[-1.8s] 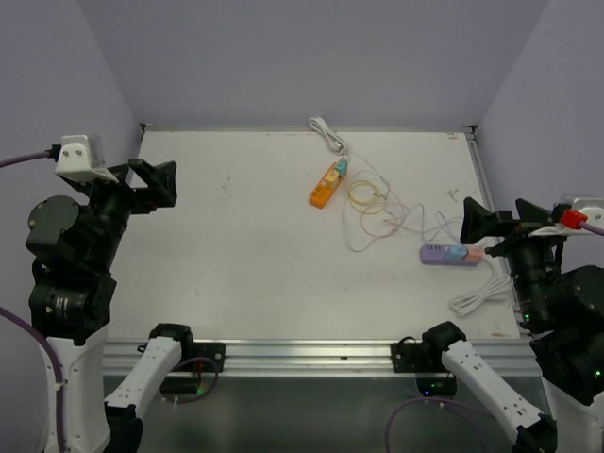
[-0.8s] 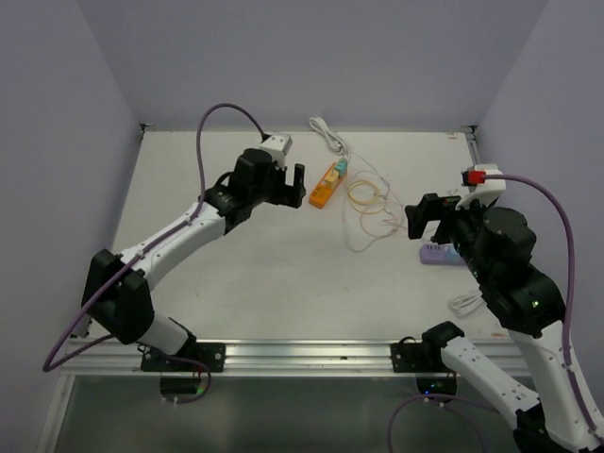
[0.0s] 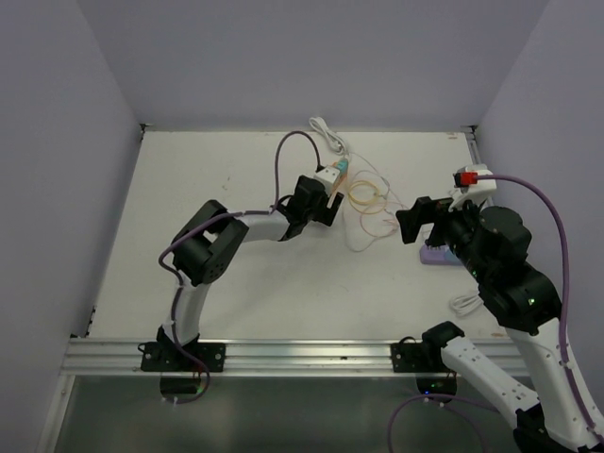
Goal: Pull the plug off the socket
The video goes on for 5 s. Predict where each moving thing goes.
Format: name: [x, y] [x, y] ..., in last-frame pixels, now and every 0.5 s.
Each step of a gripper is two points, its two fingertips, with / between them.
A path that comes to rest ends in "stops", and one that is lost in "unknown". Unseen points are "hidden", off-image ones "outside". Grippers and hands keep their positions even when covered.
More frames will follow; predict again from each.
orange power strip: [327, 186] [328, 186] [329, 187] [325, 196] [312, 224] [314, 233] stops
yellow plug: [332, 176] [333, 177] [334, 178] [329, 187] [315, 212] [315, 223] stops
teal plug: [342, 166] [342, 166] [342, 167] [337, 176] [324, 202] [325, 213] [326, 216] [328, 217] [329, 218] hidden hidden
robot's left gripper: [309, 197]/[332, 209] [308, 190]/[331, 202] [316, 195]/[329, 202] [309, 205]/[322, 212] [296, 232]/[308, 240] [295, 242]/[307, 251] [298, 244]/[309, 252] stops
robot's right gripper: [398, 210]/[437, 204] [397, 209]/[436, 203] [396, 210]/[434, 202] [383, 212]/[419, 204] [346, 241]/[373, 229] [322, 235]/[344, 223] [315, 233]/[335, 221] [318, 233]/[338, 222] [322, 235]/[341, 223] [318, 237]/[337, 225] [313, 237]/[330, 226]

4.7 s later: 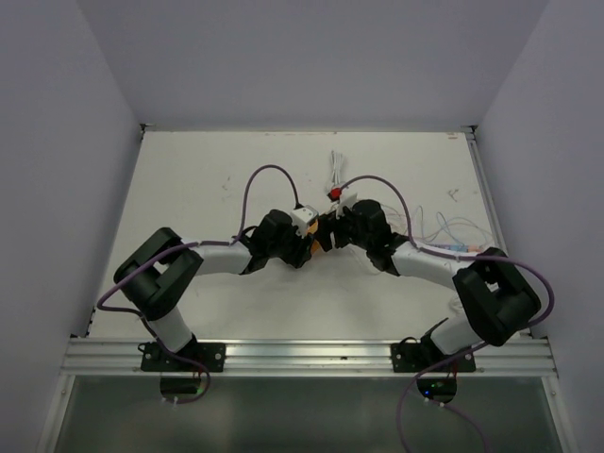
yellow plug: [316, 226] [316, 226] [316, 226] [319, 226] [322, 226] [325, 226] [328, 226] [341, 241] [359, 265] [365, 278] [361, 277]
robot's right gripper: [315, 234]/[332, 223] [311, 238]/[327, 227] [313, 233]/[324, 225] [315, 234]/[326, 226] [317, 232]/[328, 225] [317, 230]/[328, 223] [320, 231]/[332, 223] [347, 247]/[360, 241] [368, 274]/[382, 271] [357, 273]/[382, 268] [339, 245]/[365, 236]

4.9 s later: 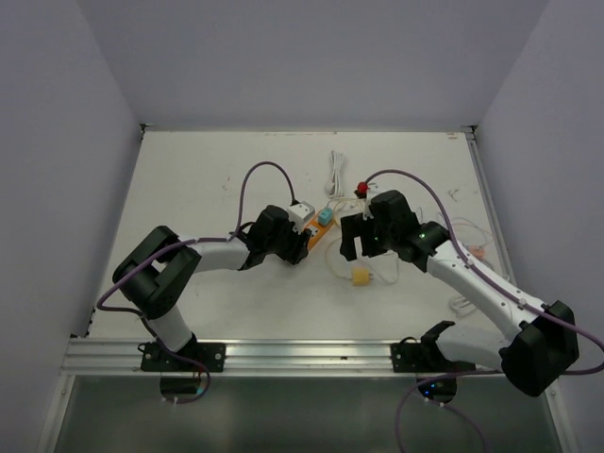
robot's right gripper: [342, 250]/[369, 242] [323, 226]/[344, 215] [324, 218]/[343, 210] [318, 222]/[334, 213] [316, 217]/[331, 208] [317, 215]/[328, 208] [319, 216]/[330, 210] [321, 216]/[332, 209] stops

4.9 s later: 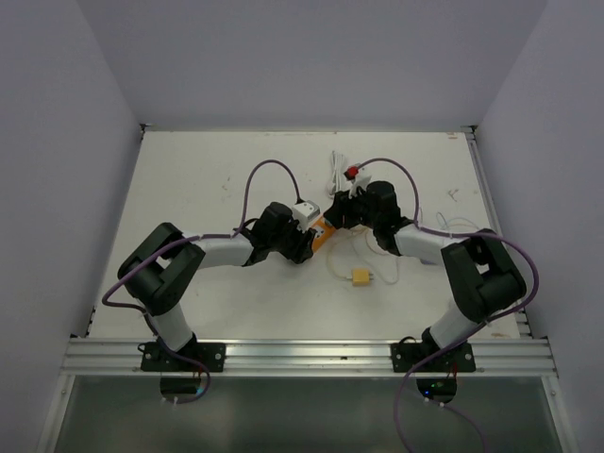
orange power strip: [319, 233] [319, 233] [320, 233] [321, 232] [322, 230] [312, 228] [292, 219] [269, 213] [260, 213] stops
teal plug: hidden hidden hidden hidden hidden [360, 246] [359, 264] [358, 277] [357, 278] stops
robot's left gripper: [299, 245]/[311, 254] [299, 244]/[311, 253] [299, 244]/[311, 253] [300, 243]/[312, 252] [300, 243]/[312, 251] [294, 241]/[307, 249] [278, 237]/[292, 242] [254, 228]/[269, 230] [241, 229]/[264, 230] [203, 187]/[238, 187] [177, 210]/[214, 209]
robot's right gripper: [324, 213]/[335, 209] [321, 216]/[332, 209] [320, 216]/[331, 208] [321, 208]/[332, 201] [322, 202]/[334, 195] [347, 223]/[360, 219] [352, 256]/[366, 254] [347, 270]/[360, 269] [347, 272]/[360, 270] [344, 269]/[373, 263] [347, 282]/[376, 276]

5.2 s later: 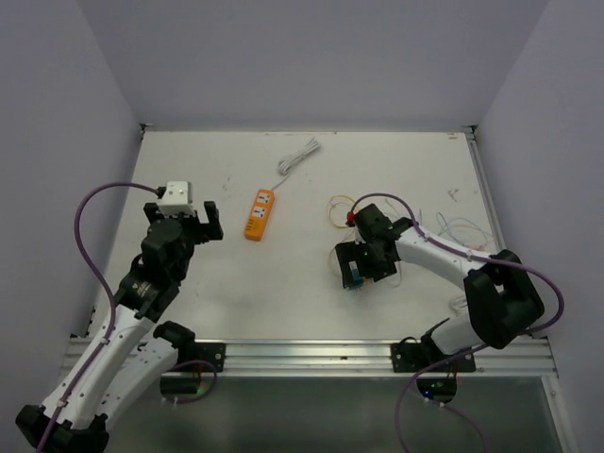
yellow plug: [363, 276] hidden [304, 231] hidden [277, 204] stops
teal plug: [354, 280] [354, 277] [310, 246] [281, 225] stops
robot's right gripper: [345, 285]/[374, 279] [341, 278]/[358, 272] [285, 225]/[298, 220] [264, 210]/[282, 201] [301, 199]/[333, 188] [422, 214]/[456, 228] [431, 251]/[451, 275] [427, 244]/[443, 269] [425, 240]/[437, 265] [426, 243]/[436, 265] [426, 248]/[433, 263]

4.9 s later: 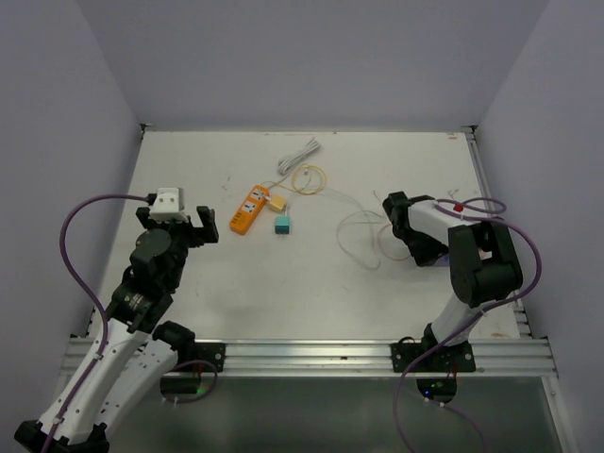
teal plug: [282, 225] [282, 225] [282, 225] [260, 224] [260, 224] [260, 224] [260, 224] hidden hidden hidden hidden
purple power strip: [450, 255] hidden [341, 227] [308, 251] [308, 255] stops
pink plug: hidden [444, 221] hidden [303, 226] [304, 230] [304, 231] [304, 231] [304, 231] [304, 231] [302, 231] hidden
robot's left gripper: [174, 210]/[212, 210] [175, 210]/[212, 210] [180, 211]/[217, 212] [198, 212]/[233, 218] [224, 221]/[254, 230] [258, 233]/[285, 245] [261, 231]/[289, 242] [264, 226]/[293, 237] [267, 224]/[295, 234] [273, 223]/[299, 234] [280, 220]/[304, 239]
robot's right gripper: [426, 248]/[433, 263] [400, 242]/[414, 251] [340, 252]/[355, 247] [320, 273]/[331, 261] [322, 280]/[337, 264] [324, 276]/[343, 260] [329, 279]/[349, 265] [326, 277]/[345, 263] [321, 282]/[339, 266] [320, 278]/[333, 266] [324, 277]/[334, 266]

